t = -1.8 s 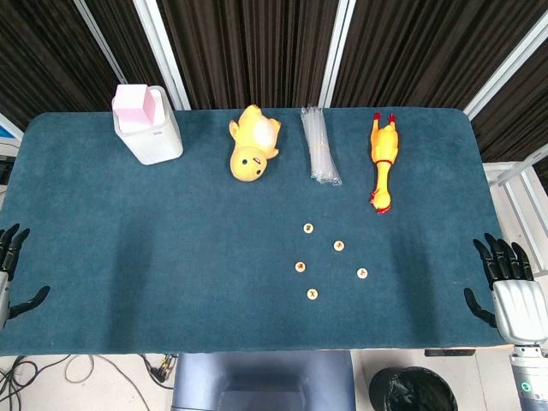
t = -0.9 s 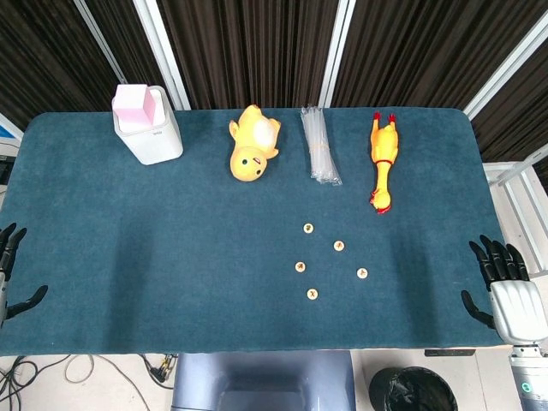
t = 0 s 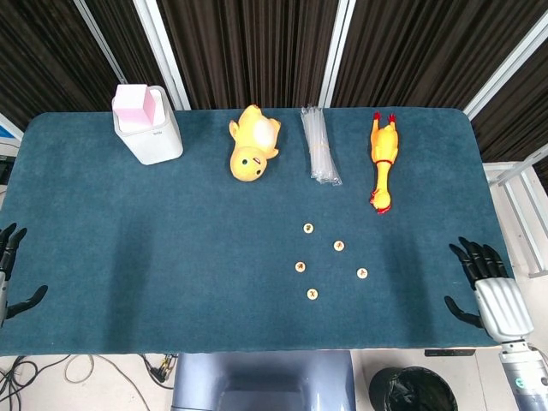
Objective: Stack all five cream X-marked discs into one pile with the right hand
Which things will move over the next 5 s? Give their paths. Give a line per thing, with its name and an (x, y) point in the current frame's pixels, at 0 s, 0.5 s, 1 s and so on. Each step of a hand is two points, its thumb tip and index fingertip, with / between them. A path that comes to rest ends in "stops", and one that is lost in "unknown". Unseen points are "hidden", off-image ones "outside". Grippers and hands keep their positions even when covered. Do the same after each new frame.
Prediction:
right robot hand: (446, 297)/(450, 245) (414, 287)/(404, 244) (374, 261)/(364, 225) (337, 239)/(327, 208) (314, 232)/(307, 204) (309, 233)/(303, 212) (308, 234)/(304, 217) (308, 234)/(306, 221) stops

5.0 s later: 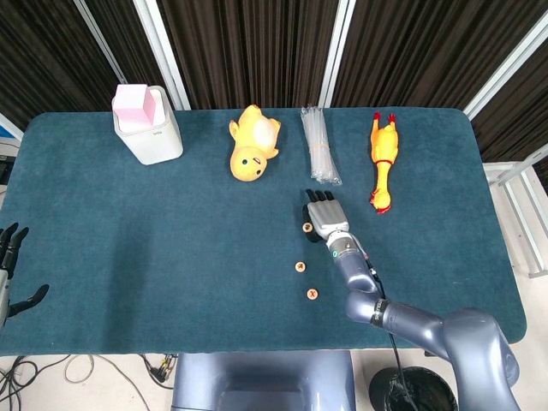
cream X-marked disc: (307, 227) (320, 232) (337, 242) stops
right robot hand: (307, 233)/(306, 222) (322, 238)/(319, 227) (337, 248)/(334, 237) stops

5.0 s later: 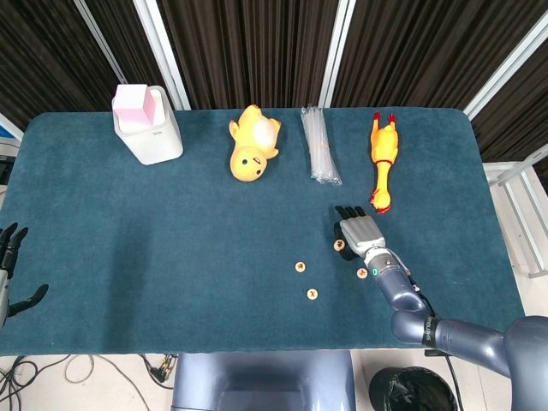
cream X-marked disc: (362, 273) (362, 273) (362, 273) (362, 273) (362, 273) (362, 273) (362, 273) (362, 274) (363, 276) (360, 270) (350, 256)
right robot hand: (341, 251)/(337, 240) (341, 251)/(337, 238) (342, 247)/(332, 223) (351, 260)/(339, 233) (359, 273)/(348, 247) (363, 278)/(354, 256) (364, 280)/(357, 263) (365, 280)/(360, 269) (365, 282)/(360, 271) (362, 276)/(357, 265) (351, 263)/(347, 251)

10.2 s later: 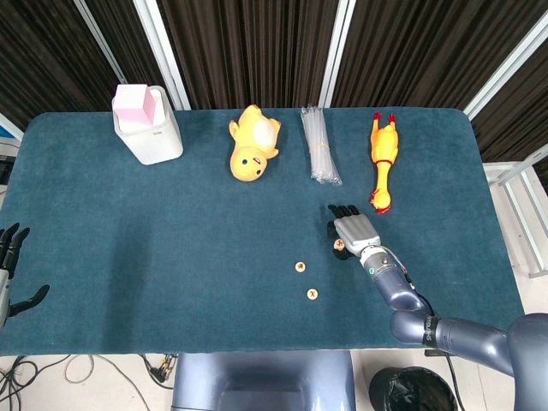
right robot hand: (334, 250)/(330, 238) (331, 250)/(327, 237) (333, 248)/(329, 236) (334, 247)/(330, 235) (328, 250)/(324, 237) (322, 259)/(314, 244) (313, 271)/(305, 253) (304, 272)/(293, 251) (301, 273)/(294, 258) (302, 273)/(297, 261) (303, 274)/(298, 262)

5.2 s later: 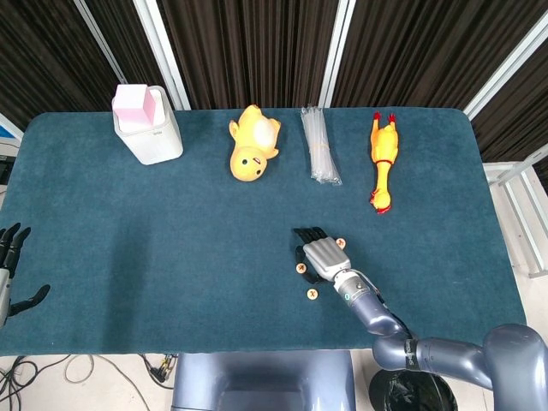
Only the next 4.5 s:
cream X-marked disc: (301, 268) (303, 266) (309, 253) (330, 238) (342, 239) stops
right robot hand: (304, 274)/(299, 263) (306, 271)/(301, 261) (311, 259)/(307, 247) (333, 244)/(329, 232) (344, 245)/(341, 233) stops

